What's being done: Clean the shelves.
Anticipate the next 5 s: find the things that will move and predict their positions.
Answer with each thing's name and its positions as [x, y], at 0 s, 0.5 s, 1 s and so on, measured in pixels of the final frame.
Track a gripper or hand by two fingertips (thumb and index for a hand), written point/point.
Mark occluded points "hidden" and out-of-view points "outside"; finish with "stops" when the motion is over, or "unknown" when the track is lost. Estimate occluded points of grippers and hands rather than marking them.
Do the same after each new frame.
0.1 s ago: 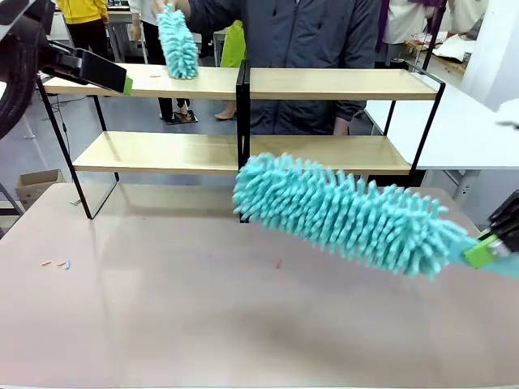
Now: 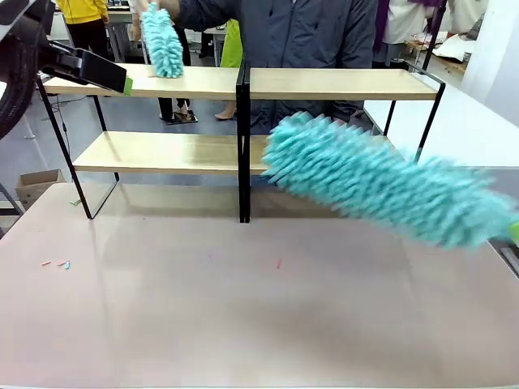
teal microfiber duster with handle: [405, 185] [428, 148] [450, 111] [472, 74] [494, 37] [476, 90] [431, 203] [419, 222] [406, 242] [396, 260] [396, 272]
teal fluffy duster: [161, 40] [177, 71] [192, 102] [207, 133] [223, 163] hidden hidden hidden hidden [237, 177] hidden
small yellow scrap: [152, 76] [133, 118] [114, 159] [96, 201] [77, 243] [70, 259] stops
hand on the left: [154, 6]/[142, 12] [164, 38]/[154, 44] [175, 69]/[165, 77] [185, 100]/[177, 109] [195, 131]/[189, 141] [203, 151]/[198, 163] [208, 165]/[206, 177] [218, 162]/[215, 175] [228, 159]/[225, 172] [237, 158]/[233, 170] [243, 159]/[240, 172]
hand on the right: [331, 153]/[333, 167] [325, 159]/[328, 171] [319, 165]/[322, 175] [313, 171]/[317, 179] [307, 177]/[311, 183] [307, 176]/[311, 184] [311, 171]/[315, 182] [317, 167]/[320, 178] [323, 162]/[326, 174] [329, 160]/[331, 172] [333, 167]/[334, 179]
robot's left gripper: [128, 86]/[74, 70] [127, 85]/[74, 70] [127, 86]/[74, 70] [127, 86]/[74, 70] [127, 86]/[74, 70] [129, 88]/[76, 73] [111, 128]/[90, 142] [75, 160]/[73, 198] [78, 206]/[75, 238] [79, 191]/[76, 225] [78, 192]/[75, 226]
robot's right gripper: [497, 236]/[500, 239] outside outside outside outside outside outside [479, 256]/[482, 260] [466, 254]/[468, 257] [467, 258]/[471, 265] [486, 202]/[495, 201]

